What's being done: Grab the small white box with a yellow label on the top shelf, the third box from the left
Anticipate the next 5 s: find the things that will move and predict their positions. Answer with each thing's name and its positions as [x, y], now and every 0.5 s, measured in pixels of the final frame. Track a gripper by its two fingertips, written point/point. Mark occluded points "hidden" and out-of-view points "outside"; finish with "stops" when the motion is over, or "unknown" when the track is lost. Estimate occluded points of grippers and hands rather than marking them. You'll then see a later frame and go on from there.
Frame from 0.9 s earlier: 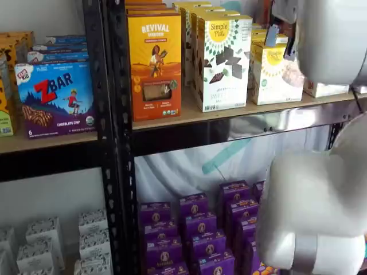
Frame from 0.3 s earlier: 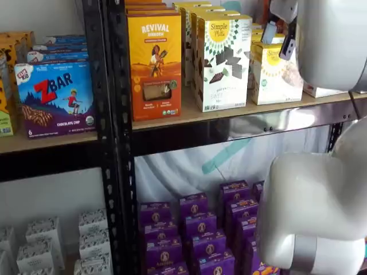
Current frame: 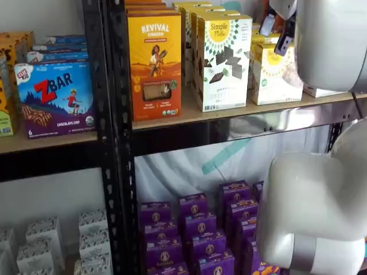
robot gripper: [264, 34]/[279, 54] [262, 34]/[277, 53] [261, 38]/[275, 57] [260, 42]/[274, 61] [261, 45]/[276, 63] [262, 47]/[278, 65] [264, 49]/[280, 66] [265, 50]/[281, 67] [266, 50]/[280, 67] [268, 52]/[277, 66] [269, 53]/[277, 64]

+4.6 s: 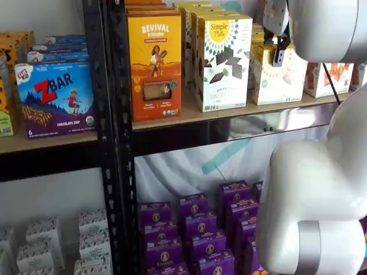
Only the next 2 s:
small white box with yellow label: [278, 74] [279, 74] [281, 73] [286, 74] [295, 80]
robot gripper: [268, 53]/[277, 65] [269, 53]/[277, 64] [270, 53]/[277, 63] [276, 53]/[282, 63] [284, 56]/[291, 67]

